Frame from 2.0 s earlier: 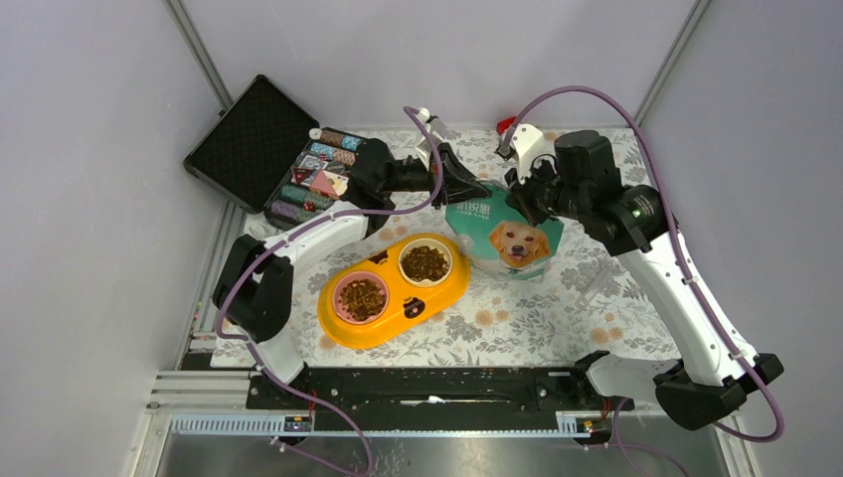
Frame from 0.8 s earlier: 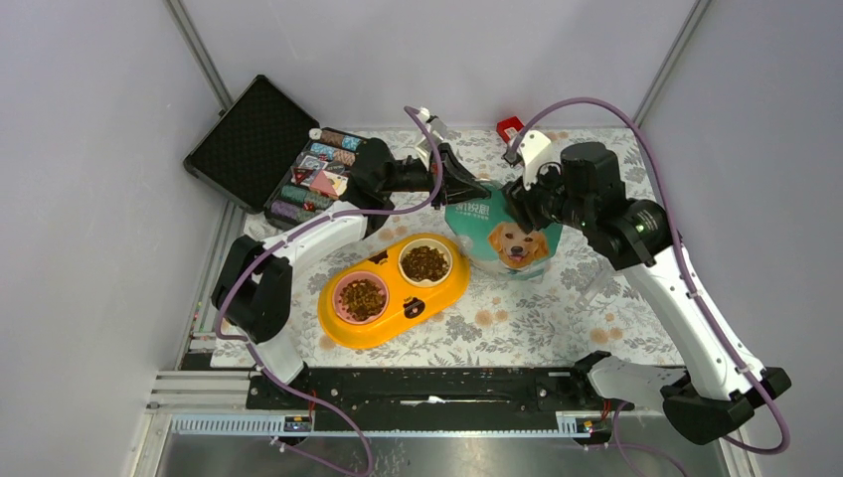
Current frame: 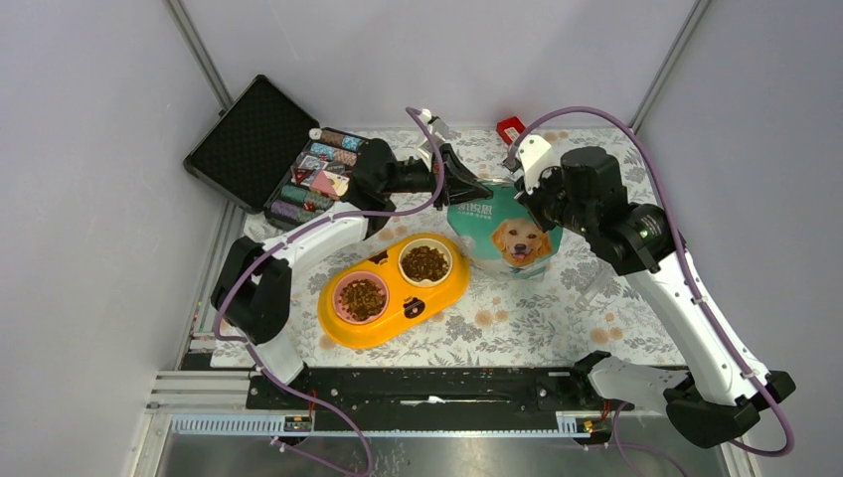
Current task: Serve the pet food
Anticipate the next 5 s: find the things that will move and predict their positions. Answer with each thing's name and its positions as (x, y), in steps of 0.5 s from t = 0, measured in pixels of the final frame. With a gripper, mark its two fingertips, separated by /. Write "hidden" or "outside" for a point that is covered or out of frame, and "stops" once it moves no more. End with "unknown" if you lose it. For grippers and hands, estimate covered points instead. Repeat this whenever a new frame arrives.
robot's left gripper: (493, 192)/(493, 192) (494, 193)/(494, 193) (494, 193)/(494, 193) (495, 193)/(495, 194) (494, 192)/(494, 193) (491, 173)/(492, 186) (490, 164)/(493, 189) (445, 115)/(461, 133) (421, 118)/(439, 136) (453, 171)/(464, 201) (481, 199)/(481, 199)
robot's right gripper: (526, 199)/(526, 199) (538, 202)/(538, 202) (546, 203)/(546, 203) (558, 204)/(558, 204) (554, 209)/(579, 196) (556, 202)/(591, 186) (525, 210)/(549, 194) (506, 207)/(521, 192) (502, 199)/(518, 179) (501, 203)/(516, 183) (499, 199)/(499, 199)

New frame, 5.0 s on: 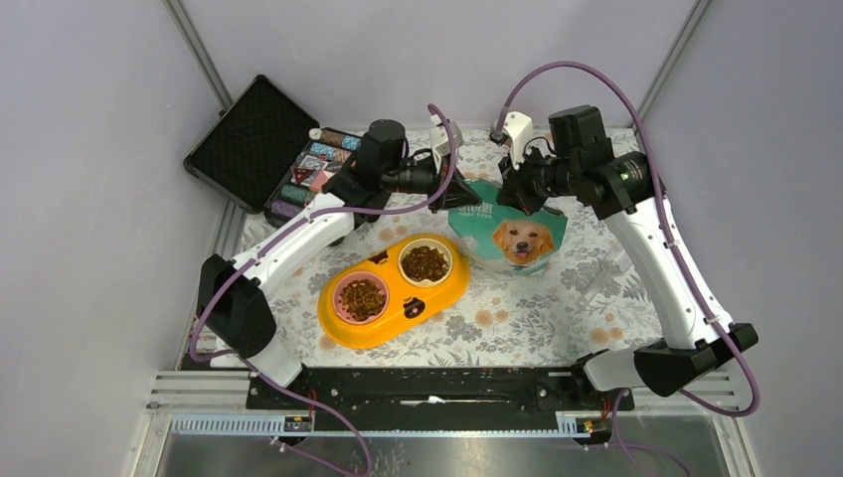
robot's left gripper: (480, 198)/(481, 199) (480, 187)/(484, 199) (479, 175)/(488, 200) (450, 130)/(465, 144) (432, 119)/(450, 139) (448, 178)/(456, 215) (477, 205)/(479, 222) (478, 199)/(480, 224) (481, 212)/(481, 212) (488, 194)/(488, 194) (488, 179)/(488, 179)
robot's right gripper: (499, 199)/(499, 199) (494, 200)/(503, 188) (487, 200)/(513, 173) (544, 154)/(594, 136) (547, 171)/(597, 155) (532, 253)/(567, 224) (525, 235)/(525, 235) (516, 228)/(516, 228) (535, 225)/(535, 225) (522, 226)/(547, 202) (525, 191)/(525, 191)

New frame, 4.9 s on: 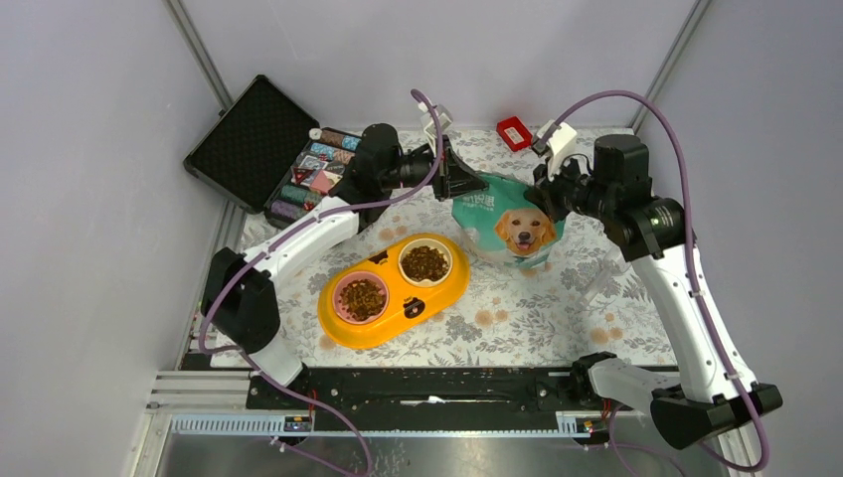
robot's left gripper: (488, 182)/(488, 182) (489, 180)/(489, 180) (485, 182)/(485, 183) (486, 180)/(486, 180) (485, 179)/(485, 179) (485, 169)/(485, 169) (486, 169)/(486, 169) (485, 159)/(486, 165) (457, 137)/(456, 157) (464, 157)/(462, 175) (463, 167)/(462, 167)
robot's right gripper: (525, 194)/(525, 194) (531, 193)/(531, 193) (560, 207)/(576, 199) (572, 213)/(586, 206) (580, 170)/(598, 163) (558, 208)/(573, 194) (552, 191)/(563, 177) (553, 182)/(553, 182) stops

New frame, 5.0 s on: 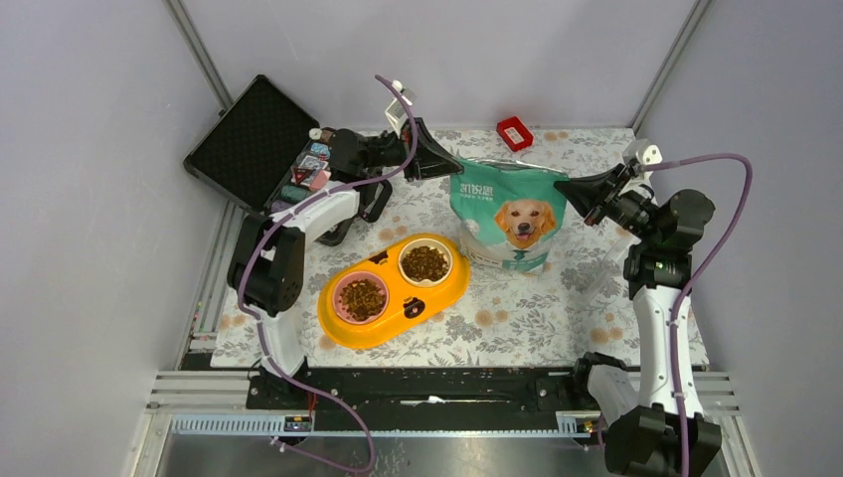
robot's right gripper: (558, 180)/(558, 180) (558, 188)/(558, 188) (560, 198)/(560, 198) (558, 192)/(558, 192) (557, 193)/(559, 191) (542, 195)/(551, 186) (510, 198)/(525, 178) (473, 176)/(488, 158) (459, 178)/(468, 166) (469, 177)/(469, 177) (496, 183)/(496, 183)

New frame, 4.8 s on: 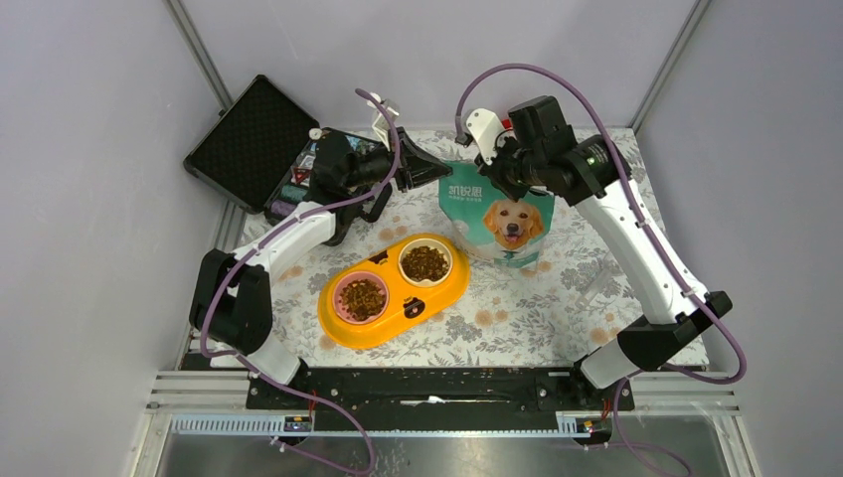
robot's right gripper: (496, 183)/(496, 183) (495, 185)/(506, 170) (485, 183)/(500, 163) (477, 178)/(477, 178) (492, 182)/(505, 167) (502, 179)/(506, 174) (521, 179)/(521, 179) (531, 176)/(531, 176) (545, 177)/(546, 176) (545, 179)/(560, 169) (513, 184)/(532, 167)

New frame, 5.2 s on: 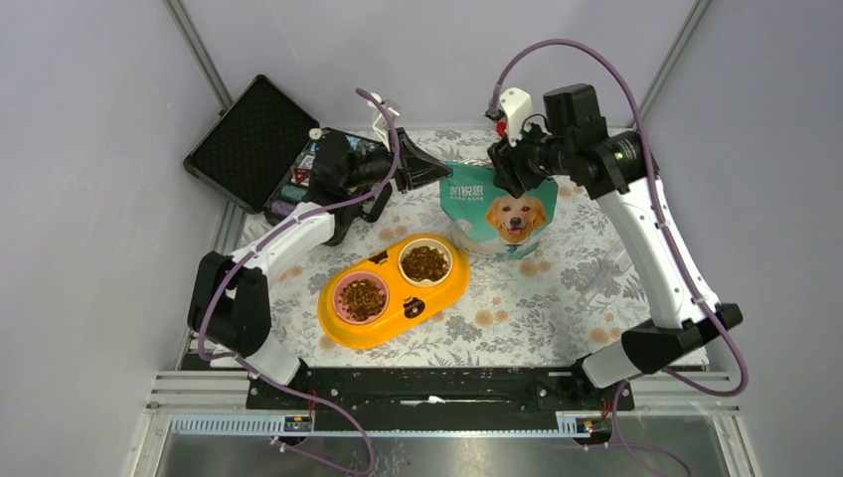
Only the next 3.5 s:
robot's left gripper: (451, 168)/(451, 169) (451, 168)/(451, 169) (452, 168)/(452, 169) (452, 168)/(452, 168) (452, 168)/(452, 168) (448, 152)/(450, 160) (443, 139)/(449, 156) (345, 121)/(384, 120)
robot's right gripper: (496, 182)/(511, 165) (493, 172)/(493, 172) (496, 174)/(509, 161) (509, 170)/(510, 168) (530, 171)/(563, 148) (564, 188)/(603, 173) (557, 190)/(595, 175) (643, 189)/(694, 210)

